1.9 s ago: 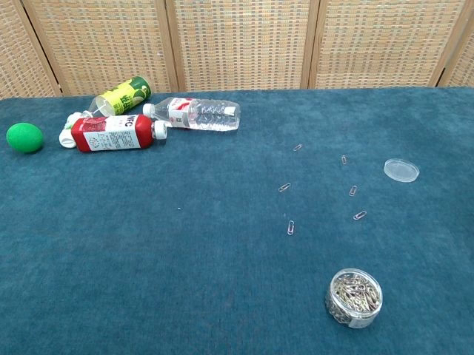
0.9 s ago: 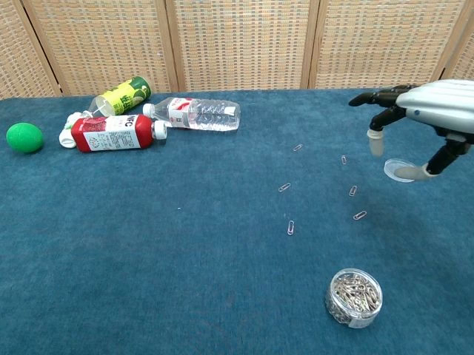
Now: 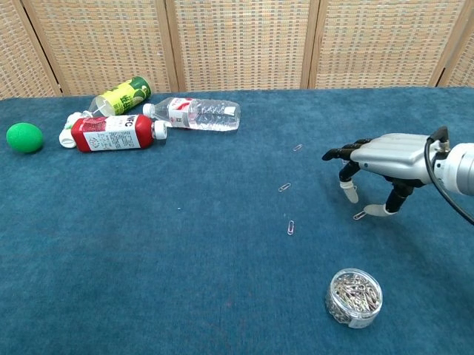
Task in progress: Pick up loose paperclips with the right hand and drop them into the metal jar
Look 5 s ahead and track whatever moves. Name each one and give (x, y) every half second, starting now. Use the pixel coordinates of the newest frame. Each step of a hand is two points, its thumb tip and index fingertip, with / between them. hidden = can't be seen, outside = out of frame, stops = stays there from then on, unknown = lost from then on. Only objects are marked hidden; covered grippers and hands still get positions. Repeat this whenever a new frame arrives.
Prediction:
silver paperclip: (360, 215) (360, 215) (363, 218) (363, 218) (366, 230) (370, 262) (363, 286) (358, 290) stops
right robot hand: (365, 209)/(355, 202) (367, 217)/(359, 212) (367, 219)/(363, 215) (364, 218)/(364, 215) (366, 228)/(367, 225) (371, 260)/(370, 256) (365, 284)/(363, 281) (363, 285)/(350, 277) (343, 243)/(322, 229) (308, 207)/(297, 212) (289, 199)/(286, 220)

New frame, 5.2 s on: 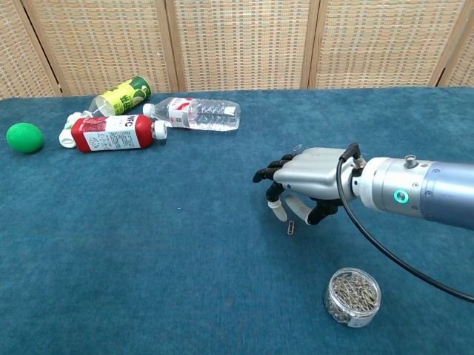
silver paperclip: (290, 228) (290, 228) (290, 228) (291, 228) (300, 232) (313, 236) (313, 236) (312, 235) (314, 230) (316, 229) (313, 225)
right robot hand: (287, 198)/(284, 220) (301, 200)/(299, 221) (313, 200)/(310, 223) (294, 200)/(290, 222) (298, 203)/(294, 223) (310, 211)/(303, 221) (313, 234)/(299, 224) (313, 238)/(302, 228) (316, 234)/(308, 224) (316, 232)/(317, 226) (313, 227)/(316, 223)

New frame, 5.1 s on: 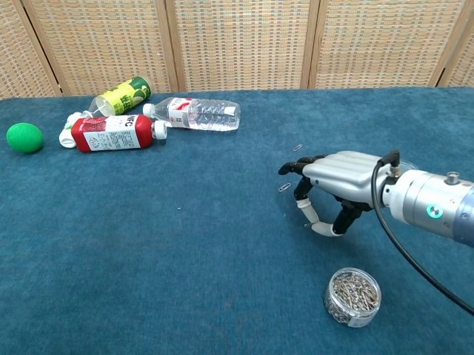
silver paperclip: (312, 224) (338, 241) (367, 289) (353, 290) (354, 287) (352, 284) stops
right robot hand: (313, 226)/(315, 222) (340, 243)/(342, 238) (369, 289)/(370, 284) (354, 289)/(355, 284) (355, 286)/(357, 281) (353, 250)/(355, 245) (350, 186)/(339, 173) (347, 164)/(331, 162) (347, 164)/(338, 180) (360, 171)/(355, 190) (369, 177)/(365, 189)

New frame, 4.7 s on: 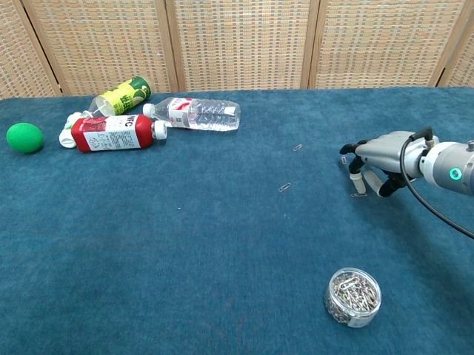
silver paperclip: (359, 195) (361, 195) (361, 195) hidden (360, 195) (360, 195) (361, 191) (361, 185) (361, 178) (348, 195) (351, 242)
right robot hand: (366, 173)/(362, 193) (372, 180)/(367, 186) (362, 190)/(356, 180) (356, 194)/(350, 184) (353, 197)/(349, 189) (353, 200)/(350, 192) (353, 195)/(350, 194) (355, 190)/(353, 189) (355, 183)/(353, 182) (343, 200)/(341, 200) (349, 252)/(345, 251)

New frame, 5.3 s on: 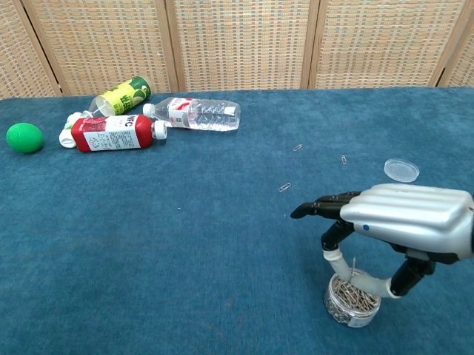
silver paperclip: (353, 268) (355, 276) (355, 279) (355, 285) stops
silver paperclip: (284, 187) (284, 187) (284, 187) (284, 187) (284, 187) (284, 187) (284, 187) (284, 187) (286, 188) (291, 193) (296, 201)
right robot hand: (352, 280)/(347, 278) (353, 289)/(349, 287) (355, 293)/(348, 288) (351, 287)/(338, 273) (335, 208)/(324, 215) (312, 146)/(302, 175) (289, 143)/(280, 172) (278, 154)/(273, 180) (284, 161)/(280, 186) (296, 167)/(291, 192) (305, 178)/(301, 202)

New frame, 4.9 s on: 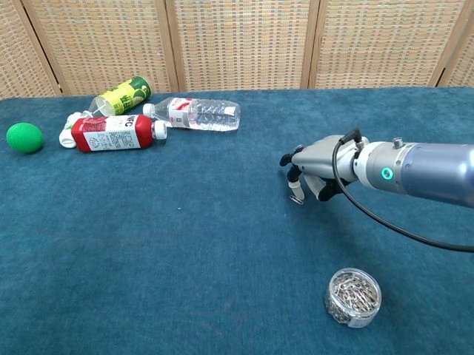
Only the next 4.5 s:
silver paperclip: (296, 200) (292, 209) stops
right robot hand: (306, 176)/(301, 199) (301, 194)/(298, 220) (289, 198)/(278, 201) (288, 206)/(271, 187) (290, 211)/(279, 196) (294, 211)/(285, 200) (295, 214)/(286, 204) (294, 215)/(288, 208) (292, 214)/(291, 208) (290, 210)/(292, 206)

